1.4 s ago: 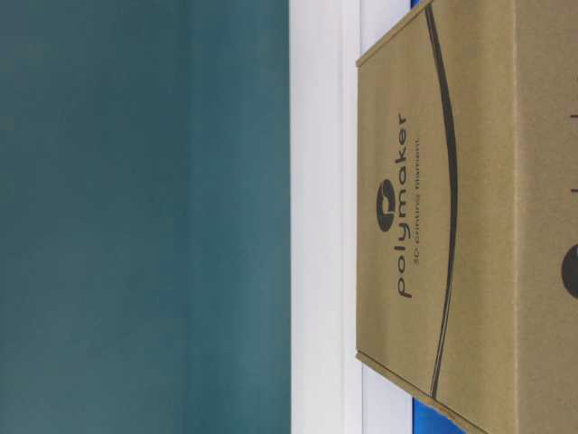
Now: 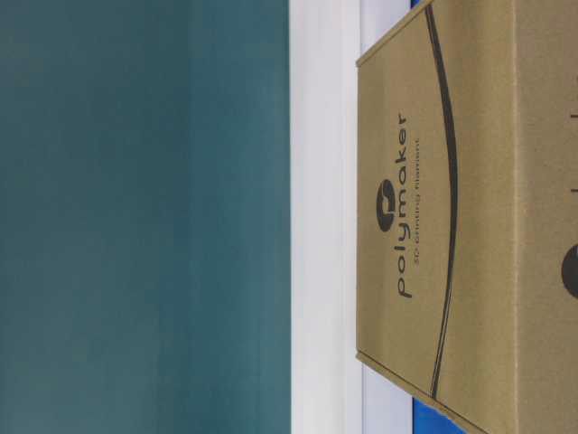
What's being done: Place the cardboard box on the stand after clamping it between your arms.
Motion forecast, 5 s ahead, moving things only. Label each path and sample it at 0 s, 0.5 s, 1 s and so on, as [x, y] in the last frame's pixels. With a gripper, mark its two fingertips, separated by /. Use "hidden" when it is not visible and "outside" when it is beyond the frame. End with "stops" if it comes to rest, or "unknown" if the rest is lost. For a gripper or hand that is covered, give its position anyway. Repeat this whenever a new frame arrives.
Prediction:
brown cardboard box: [495, 213] [495, 213] [495, 213] [495, 213] [473, 213] [368, 210] [284, 207] [277, 202] [270, 194] [264, 193] [255, 195]
left gripper: outside outside [436, 417]/[454, 430] [426, 387]/[444, 413] [403, 384]/[421, 410] [302, 386]/[318, 416] [221, 386]/[237, 419] [213, 376]/[230, 411] [207, 357]/[229, 394] [211, 342]/[235, 368] [206, 331]/[230, 348]
right gripper: outside outside outside [423, 25]/[443, 3] [404, 28]/[424, 5] [308, 25]/[328, 2] [233, 24]/[253, 0] [236, 31]/[256, 1] [244, 46]/[266, 8] [243, 62]/[270, 22] [246, 77]/[277, 41]

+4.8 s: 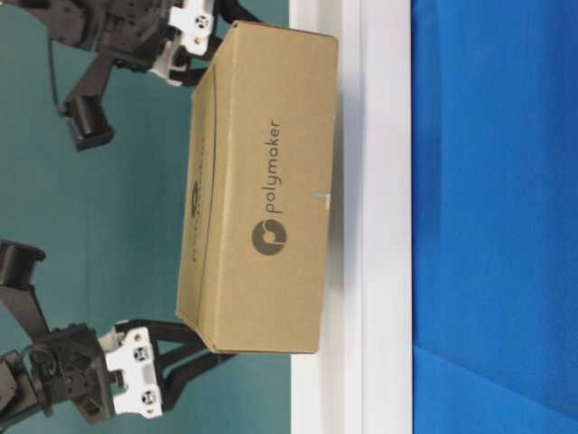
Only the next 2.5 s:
brown cardboard box: [260, 193] [251, 199] [254, 207] [260, 209] [273, 210] [287, 212]
left gripper: [213, 333]/[238, 353] [202, 330]/[226, 344] [215, 331]/[243, 344] [238, 333]/[265, 349] [245, 334]/[270, 349] [251, 335]/[274, 350]
right gripper: [242, 71]/[273, 31] [250, 84]/[280, 54] [252, 96]/[278, 70] [231, 98]/[255, 73] [248, 100]/[273, 74] [266, 102]/[291, 75]

